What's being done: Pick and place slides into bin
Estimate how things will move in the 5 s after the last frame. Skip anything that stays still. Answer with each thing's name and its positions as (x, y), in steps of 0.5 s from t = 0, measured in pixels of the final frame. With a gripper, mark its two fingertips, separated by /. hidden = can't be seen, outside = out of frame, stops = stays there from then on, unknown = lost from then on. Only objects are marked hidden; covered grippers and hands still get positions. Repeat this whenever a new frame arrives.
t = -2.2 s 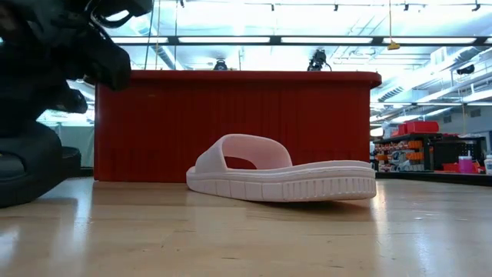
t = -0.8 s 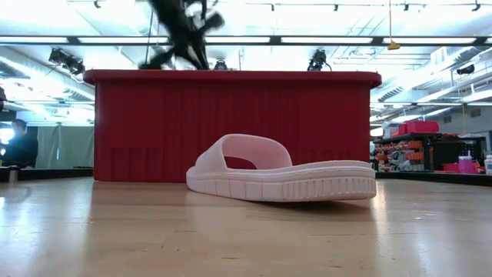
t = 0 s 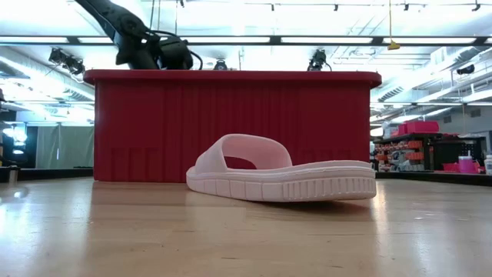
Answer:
pink slide sandal: (281, 172) (281, 172) (281, 172) (281, 172) (270, 171) (256, 137) (259, 57) (258, 29) hidden hidden hidden
robot's left gripper: (174, 146)/(186, 140) (190, 106)/(203, 97) outside outside outside outside outside outside outside outside outside
robot's right gripper: outside outside outside (280, 107)/(275, 102) (235, 147)/(236, 139) (231, 122)/(231, 122) outside (255, 54)/(255, 54) (245, 111)/(245, 111) (240, 134)/(241, 133) (236, 132)/(242, 130)

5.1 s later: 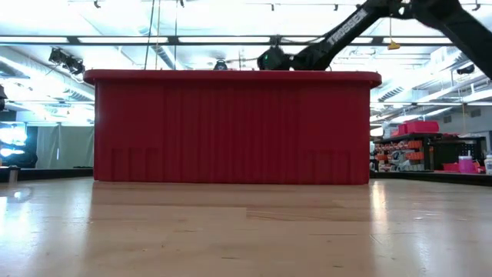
pink slide sandal: hidden hidden hidden hidden hidden hidden hidden (119, 181) (157, 181) (181, 181) (181, 181)
robot's left gripper: outside outside outside outside outside outside outside (154, 195)/(155, 195) (236, 135)/(237, 135) (256, 5)/(256, 4) outside
robot's right gripper: (237, 125)/(244, 125) (257, 30)/(259, 41) outside outside outside outside outside outside outside outside/(290, 26) (247, 37)/(238, 60)

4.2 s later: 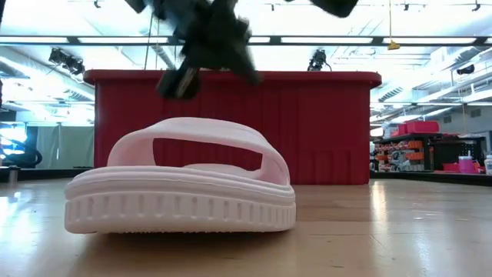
pink slide sandal: (181, 181) (181, 181) (181, 181) (165, 185) (235, 53) (264, 4) (266, 11) (272, 9) (278, 7) stops
robot's left gripper: (254, 91)/(256, 90) outside outside outside outside outside outside outside (265, 4)/outside outside outside
robot's right gripper: outside outside/(249, 27) (240, 56)/(231, 79) (262, 126)/(247, 153) outside outside outside outside outside outside outside

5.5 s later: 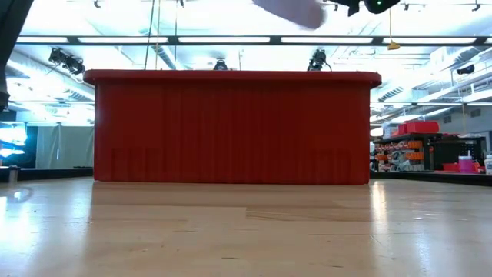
pink slide sandal: (288, 5) (287, 25) (257, 68) hidden hidden hidden hidden hidden hidden hidden hidden
robot's left gripper: outside outside outside outside outside outside outside outside (183, 69)/(185, 69) (185, 136)/(185, 136) (176, 142)/(176, 142)
robot's right gripper: outside outside (239, 48)/(239, 49) (195, 76)/(195, 78) (186, 119)/(191, 127) (180, 102)/(187, 117) (181, 103)/(188, 117) outside outside outside outside

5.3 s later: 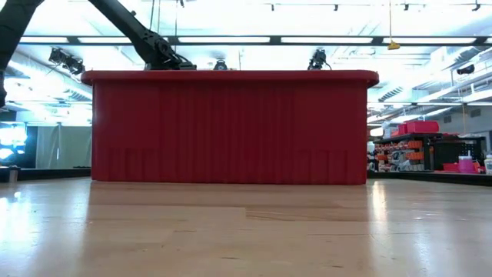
red plastic bin: (230, 126) (229, 126) (229, 126) (229, 126) (229, 126) (229, 126) (229, 126) (230, 126) (235, 125) (240, 124) (245, 122)
robot's left gripper: (177, 144)/(177, 144) (186, 137)/(186, 137) (212, 84)/(213, 84) outside outside (113, 32)/(113, 30) (123, 36)/(123, 33) (130, 54)/(130, 51) (126, 33)/(126, 32) outside outside
robot's right gripper: outside outside outside outside outside outside outside outside (391, 18)/(391, 20) stops

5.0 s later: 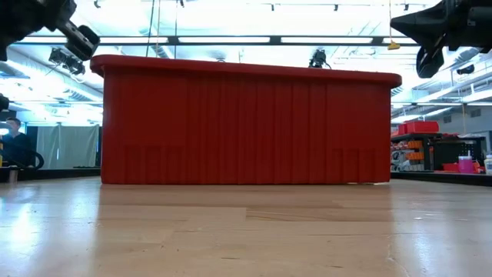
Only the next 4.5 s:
robot's left gripper: outside outside outside (39, 23)/(34, 19) (60, 33)/(56, 29) stops
robot's right gripper: (391, 21)/(390, 22) (389, 40)/(388, 41) stops

